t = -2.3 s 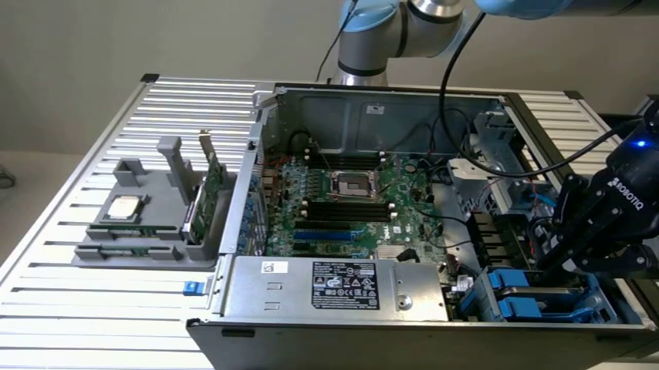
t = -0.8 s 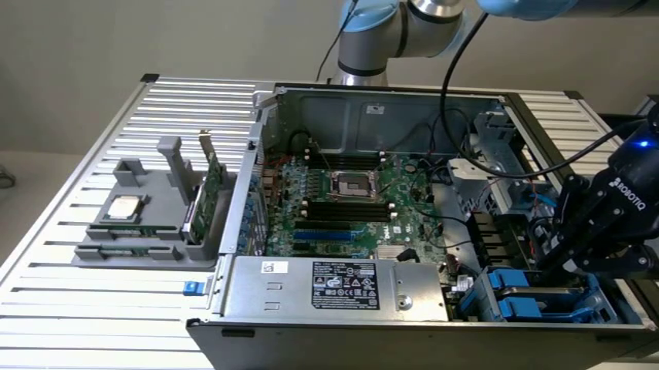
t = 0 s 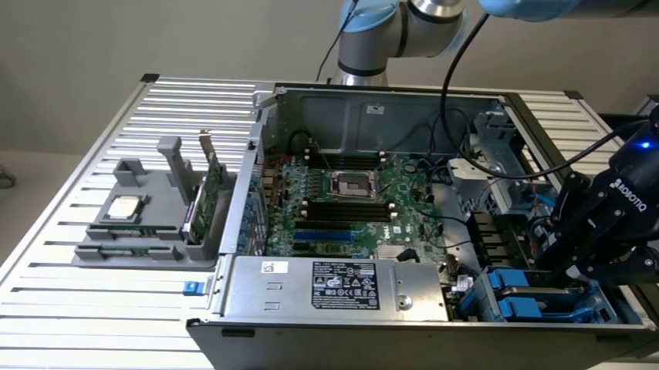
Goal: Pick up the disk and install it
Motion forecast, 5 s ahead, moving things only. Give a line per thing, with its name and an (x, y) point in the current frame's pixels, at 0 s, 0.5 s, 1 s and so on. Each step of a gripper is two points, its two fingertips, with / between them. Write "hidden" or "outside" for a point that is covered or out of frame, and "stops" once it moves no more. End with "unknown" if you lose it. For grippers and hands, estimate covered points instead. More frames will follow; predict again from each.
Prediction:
gripper: (554, 280)/(548, 269) (555, 283)/(546, 267) (559, 280)/(549, 263) (562, 278)/(552, 261) (564, 278)/(554, 261) (566, 277)/(556, 260) (568, 274)/(558, 257) (571, 275)/(561, 257) (575, 280)/(563, 262) stops

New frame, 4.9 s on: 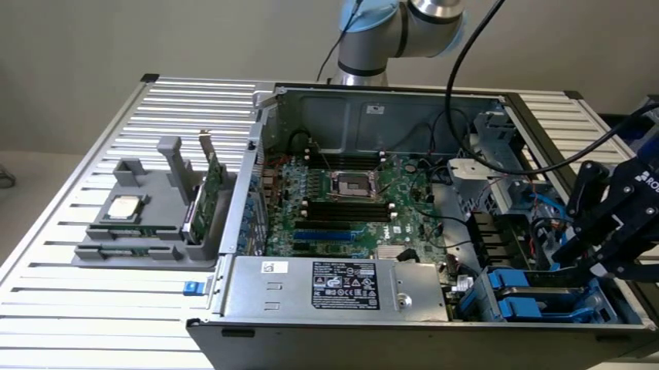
gripper: (576, 278)/(563, 260) (576, 278)/(563, 260) (578, 279)/(564, 261) (580, 281)/(566, 262) (581, 280)/(567, 262) (582, 280)/(567, 261) (584, 282)/(568, 264) (585, 284)/(569, 266) stops

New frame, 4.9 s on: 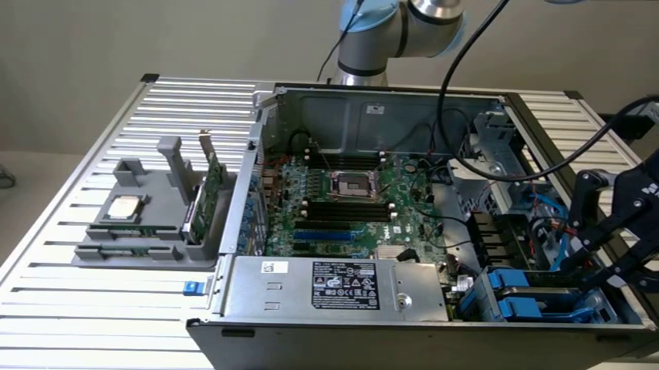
gripper: (588, 287)/(571, 269) (584, 280)/(567, 262) (583, 278)/(566, 260) (582, 276)/(566, 258) (579, 271)/(569, 261) (577, 269)/(571, 263) (575, 268)/(570, 262) (571, 267)/(567, 261) (566, 266)/(561, 260) (560, 263)/(555, 257) (555, 263)/(551, 257)

